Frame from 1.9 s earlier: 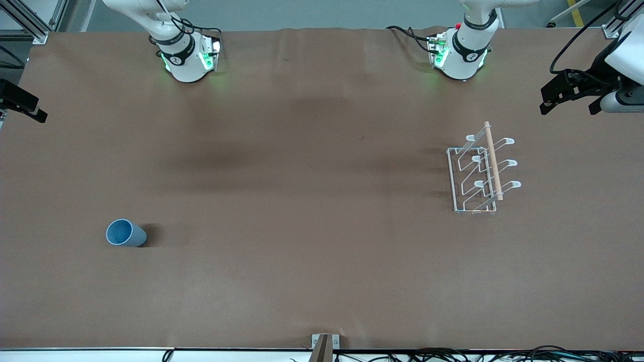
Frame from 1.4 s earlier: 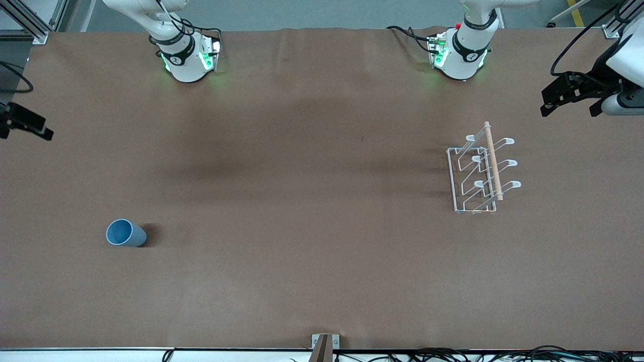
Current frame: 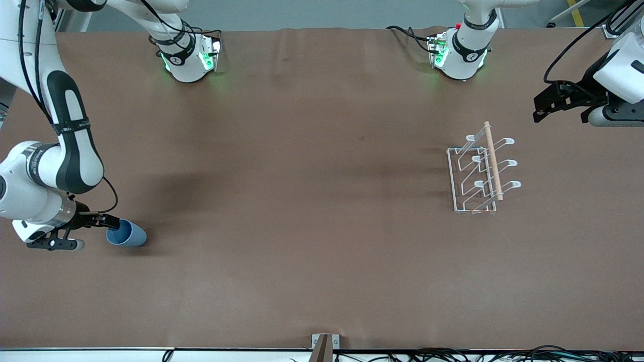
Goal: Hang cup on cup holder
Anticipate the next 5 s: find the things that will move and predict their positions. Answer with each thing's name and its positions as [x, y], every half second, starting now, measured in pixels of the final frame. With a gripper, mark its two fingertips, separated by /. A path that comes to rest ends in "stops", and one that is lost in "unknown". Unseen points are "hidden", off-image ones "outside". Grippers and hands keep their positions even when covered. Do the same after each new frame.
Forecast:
blue cup: [126, 233] [128, 232] [130, 225] [152, 202] [208, 180] [251, 167] [272, 160] [293, 154] [297, 153] [298, 144] [299, 143]
robot's left gripper: [537, 119]/[581, 119] [532, 118]/[575, 119] [532, 118]/[575, 119] [533, 119]/[576, 120] [532, 119]/[575, 120] [477, 119]/[516, 128] [388, 89]/[426, 110] [335, 102]/[368, 127] [313, 106]/[337, 136] [305, 127]/[325, 158] [301, 124]/[318, 155]
robot's right gripper: [88, 224]/[115, 225] [102, 230]/[117, 231] [113, 227]/[115, 227] [129, 201]/[131, 201] [193, 183]/[194, 182] [245, 167]/[246, 166] [278, 156]/[278, 155] [281, 157]/[282, 157] [282, 157]/[282, 156] [284, 148]/[284, 148] [284, 150]/[285, 149]

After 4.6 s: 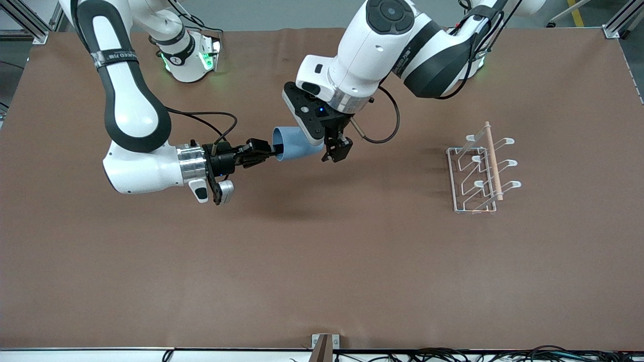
blue cup: [298, 143] [299, 144] [299, 144] [299, 144] [298, 145] [300, 148] [338, 163] [409, 178] [482, 188] [517, 190] [511, 182]
robot's left gripper: [305, 128]/[324, 159] [299, 122]/[316, 154] [296, 119]/[312, 150] [296, 127]/[311, 157] [293, 135]/[307, 164] [296, 141]/[307, 164] [333, 154]/[345, 177] [407, 164]/[422, 186] [492, 179]/[507, 204] [520, 179]/[531, 204] [515, 172]/[523, 197]
robot's right gripper: [284, 148]/[284, 148] [284, 150]/[285, 149] [284, 150]/[285, 149] [285, 149]/[286, 149] [285, 150]/[286, 149] [285, 151]/[286, 148] [267, 164]/[276, 153] [195, 193]/[213, 184] [99, 189]/[130, 181] [45, 159]/[83, 153] [9, 153]/[54, 148]

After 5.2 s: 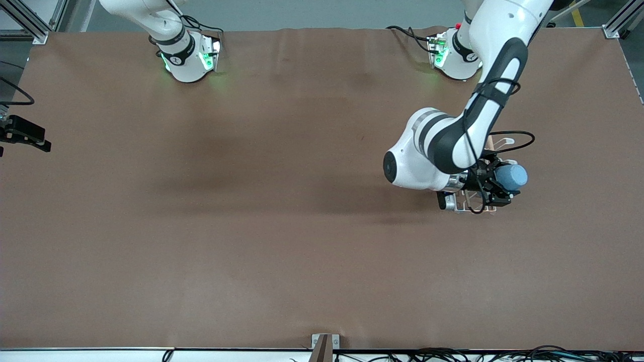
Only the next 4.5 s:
blue cup: [507, 178] [500, 180] [494, 182] [485, 186] [471, 193] stops
robot's left gripper: [512, 168]/[519, 192] [505, 169]/[512, 192] [499, 172]/[504, 195] [494, 171]/[502, 198] [486, 169]/[502, 193] [469, 159]/[501, 173] [507, 146]/[553, 150] [556, 127]/[610, 125] [552, 124]/[601, 124] [561, 115]/[608, 112]
robot's right gripper: [3, 152]/[48, 147] outside/[43, 144] outside/[42, 137] [2, 138]/[45, 137] [3, 131]/[46, 130] [2, 123]/[46, 122] stops

